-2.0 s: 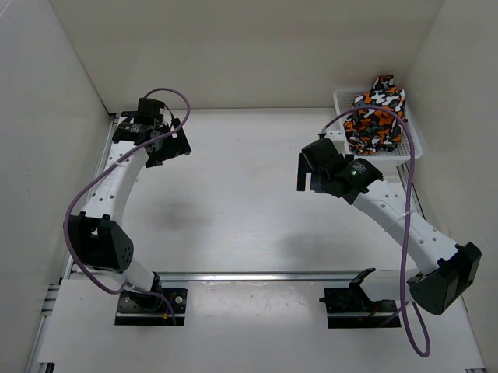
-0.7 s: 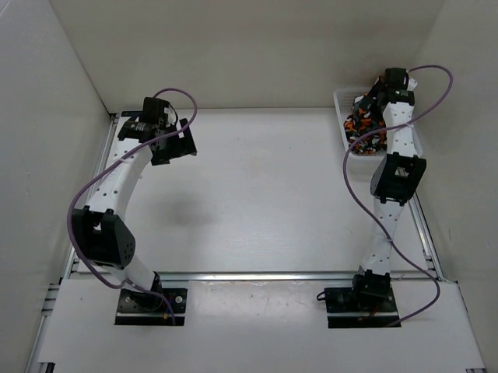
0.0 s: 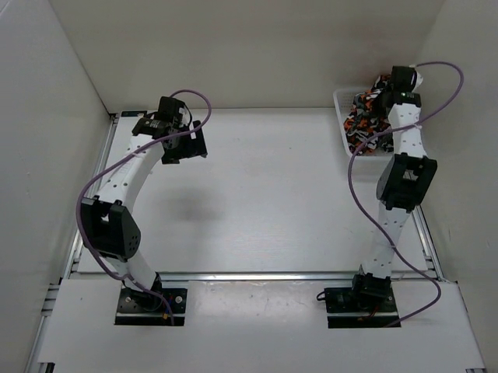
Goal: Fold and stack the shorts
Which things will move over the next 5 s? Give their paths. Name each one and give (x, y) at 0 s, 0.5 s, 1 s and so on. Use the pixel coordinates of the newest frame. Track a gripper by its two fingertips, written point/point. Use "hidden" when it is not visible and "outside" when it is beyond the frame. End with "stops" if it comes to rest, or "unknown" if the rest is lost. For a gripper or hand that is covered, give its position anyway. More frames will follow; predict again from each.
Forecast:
orange camouflage shorts: (374, 120) (324, 105) (259, 181) (258, 184) (259, 185) (256, 181) (246, 180) (233, 202) (237, 207) (241, 207) (252, 187)
robot's left gripper: (179, 161)/(204, 155) (150, 149)/(176, 138) (136, 143)/(162, 130) (181, 210)/(204, 200) (202, 220)/(225, 212) (208, 216)/(216, 212) (188, 158)/(188, 158) (169, 114)/(189, 104) (173, 219)/(192, 208) (192, 258)/(202, 251) (208, 216)/(208, 216)
robot's right gripper: (375, 108)/(375, 108) (338, 35)/(338, 35) (298, 118)/(318, 122) (281, 184)/(305, 187) (279, 218)/(299, 230) (282, 213)/(282, 213) (286, 152)/(286, 152) (303, 160)/(303, 160) (307, 189)/(307, 189) (313, 189)/(313, 189) (322, 186)/(322, 186)

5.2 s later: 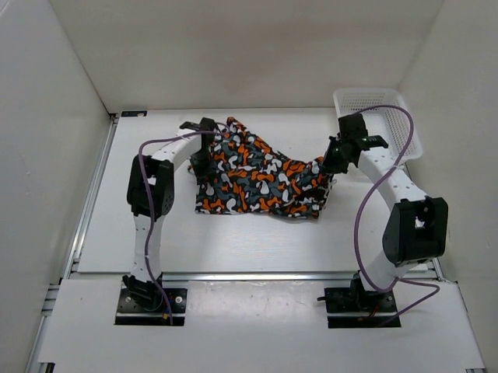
orange camouflage shorts: (256, 177) (256, 173) (257, 173) (260, 173) (255, 178) (256, 181) (256, 180) (257, 176) (249, 151) (236, 179) (235, 204)
robot's left gripper: (207, 187)/(211, 186) (184, 202)/(206, 191) (197, 205)/(216, 196) (205, 183)/(205, 183) (197, 175)/(197, 175) (199, 180)/(199, 180) (199, 181)/(199, 181) (196, 172)/(196, 172) (161, 109)/(161, 109) (72, 119)/(72, 119) (127, 87)/(127, 87)
robot's right gripper: (322, 170)/(322, 170) (323, 184)/(323, 184) (324, 187)/(324, 187) (327, 188)/(327, 188) (316, 211)/(337, 221) (312, 223)/(326, 233) (312, 211)/(320, 217) (322, 190)/(322, 190) (333, 140)/(333, 140) (357, 186)/(357, 186) (332, 163)/(332, 163)

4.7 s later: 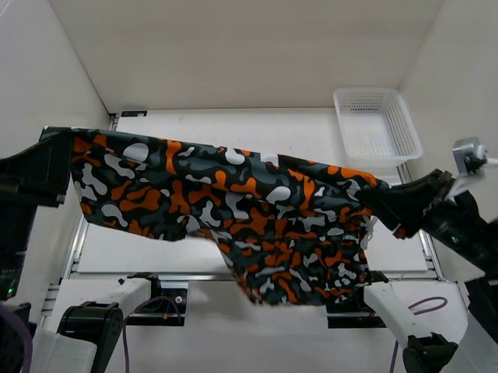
orange camouflage shorts: (237, 206) (234, 202) (236, 190) (243, 190) (260, 206) (265, 218) (264, 218) (265, 218) (272, 217) (278, 219) (273, 223)
robot's left gripper: (68, 122)/(68, 122) (164, 102)/(164, 102) (168, 112)/(168, 112) (174, 159)/(174, 159) (197, 217)/(197, 217) (199, 225)/(199, 225) (203, 228)/(203, 228) (205, 229)/(205, 229) (207, 205)/(207, 205) (207, 243)/(209, 243) (206, 231)/(227, 226)
robot's right gripper: (358, 186)/(358, 186) (315, 161)/(315, 161) (295, 146)/(295, 146) (309, 158)/(309, 158) (326, 172)/(326, 172) (333, 192)/(339, 195) (327, 219)/(341, 227) (331, 213)/(339, 217) (345, 191)/(345, 191) (356, 207)/(356, 207) (351, 209)/(365, 217)

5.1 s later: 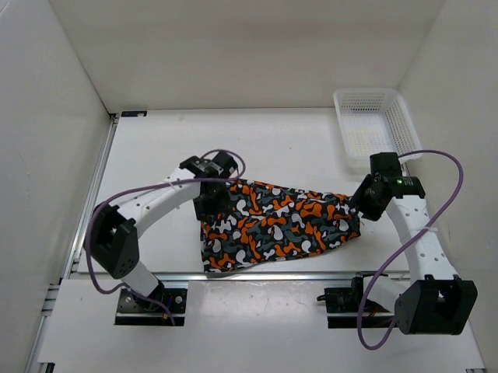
orange camouflage shorts: (272, 224) (272, 224) (272, 222) (271, 220) (267, 209) (265, 206) (265, 206) (266, 206) (249, 203) (250, 203) (255, 202)
robot's left gripper: (209, 222)/(225, 217) (205, 191)/(228, 186) (217, 186)/(217, 186) (213, 181)/(213, 181) (202, 163)/(202, 163) (188, 167)/(210, 159) (185, 226)/(207, 217) (204, 236)/(204, 236) (185, 220)/(185, 220) (185, 224)/(185, 224) (190, 225)/(190, 225)
robot's right gripper: (352, 208)/(363, 215) (342, 199)/(357, 207) (337, 201)/(354, 209) (342, 202)/(356, 208) (349, 198)/(349, 198) (340, 186)/(363, 198) (344, 198)/(367, 213) (346, 199)/(369, 214) (326, 208)/(347, 220) (319, 218)/(335, 230) (331, 222)/(331, 222)

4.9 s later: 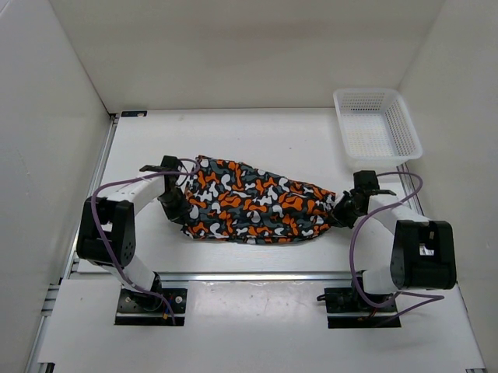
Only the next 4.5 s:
orange camouflage shorts: (252, 203) (271, 199) (272, 197) (258, 196) (250, 197) (248, 197) stops
robot's left gripper: (187, 224)/(187, 224) (194, 236)/(217, 227) (208, 202)/(208, 202) (213, 200)/(213, 200) (212, 200)/(212, 200) (199, 202)/(209, 197) (210, 172)/(210, 172) (225, 185)/(225, 185) (215, 166)/(231, 161) (190, 143)/(211, 138)
robot's right gripper: (327, 223)/(327, 223) (353, 197)/(353, 197) (348, 186)/(348, 186) (289, 161)/(289, 161) (239, 177)/(239, 177) (218, 184)/(236, 178) (275, 174)/(275, 174) (263, 186)/(263, 186) (261, 156)/(285, 159) (317, 170)/(345, 176)

